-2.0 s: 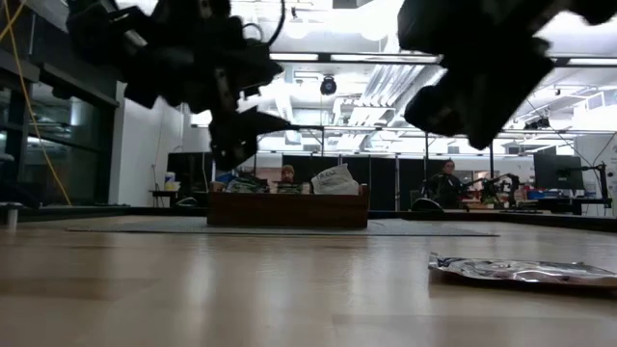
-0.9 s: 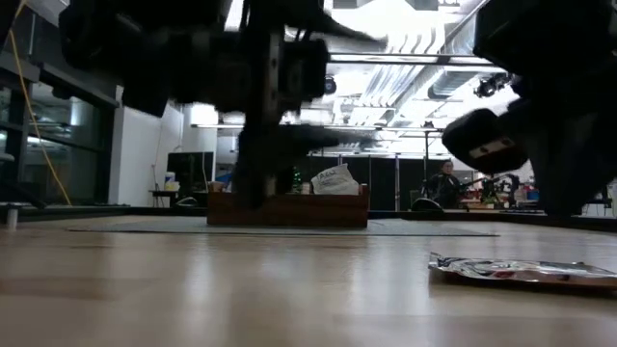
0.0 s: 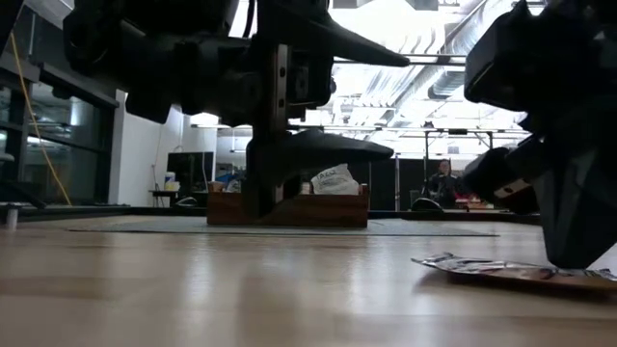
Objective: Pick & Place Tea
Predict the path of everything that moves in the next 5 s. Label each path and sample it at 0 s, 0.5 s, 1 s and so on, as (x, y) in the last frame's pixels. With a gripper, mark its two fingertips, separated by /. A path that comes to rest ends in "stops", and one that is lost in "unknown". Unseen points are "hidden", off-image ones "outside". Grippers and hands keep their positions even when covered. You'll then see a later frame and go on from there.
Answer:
foil tea packet: (518, 272) (467, 269) (456, 267) (445, 264) (439, 263) (431, 261) (419, 256) (413, 257) (406, 261) (333, 221) (301, 155)
robot's left gripper: (394, 149)/(409, 62) (363, 216)/(392, 142) (336, 284)/(381, 218) (331, 271)/(381, 241) (323, 299)/(373, 277) (327, 307)/(380, 276) (337, 342)/(396, 302) (342, 339)/(345, 336) (332, 344)/(333, 343) (309, 226)/(309, 226) (282, 152)/(282, 152)
robot's right gripper: (577, 281)/(577, 281) (521, 319)/(521, 319) (489, 307)/(489, 307) (490, 308)/(490, 308) (490, 307)/(490, 307) (475, 298)/(475, 298) (464, 292)/(464, 292) (460, 291)/(460, 291) (467, 202)/(459, 209) (443, 102)/(439, 110) (409, 94)/(409, 98)

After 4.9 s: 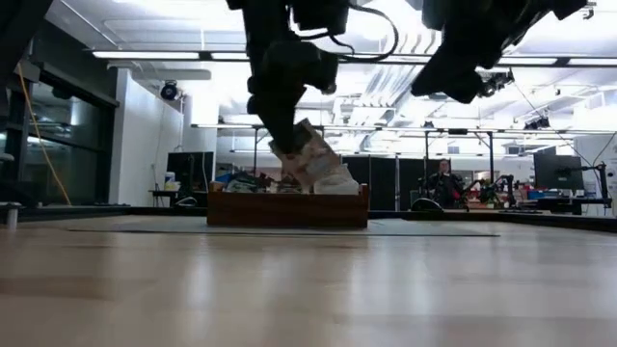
foil tea packet: (306, 155) (283, 155) (282, 175) (284, 186) (286, 197) stops
robot's left gripper: (287, 156)/(287, 156) (267, 152)/(267, 152) (267, 167)/(267, 167) (274, 179)/(274, 179) (278, 177)/(276, 180) (288, 144)/(291, 141) (263, 86)/(266, 77) (210, 59)/(213, 47) (197, 57)/(197, 41) (186, 88)/(187, 74) (188, 88)/(186, 74)
robot's right gripper: (413, 89)/(412, 93) (397, 99)/(398, 103) (393, 99)/(394, 102) (393, 99)/(394, 102) (399, 105)/(400, 108) (420, 67)/(420, 68) (507, 24)/(507, 24) (525, 42)/(525, 42) (480, 60)/(480, 60) (475, 67)/(475, 67) (473, 85)/(473, 86)

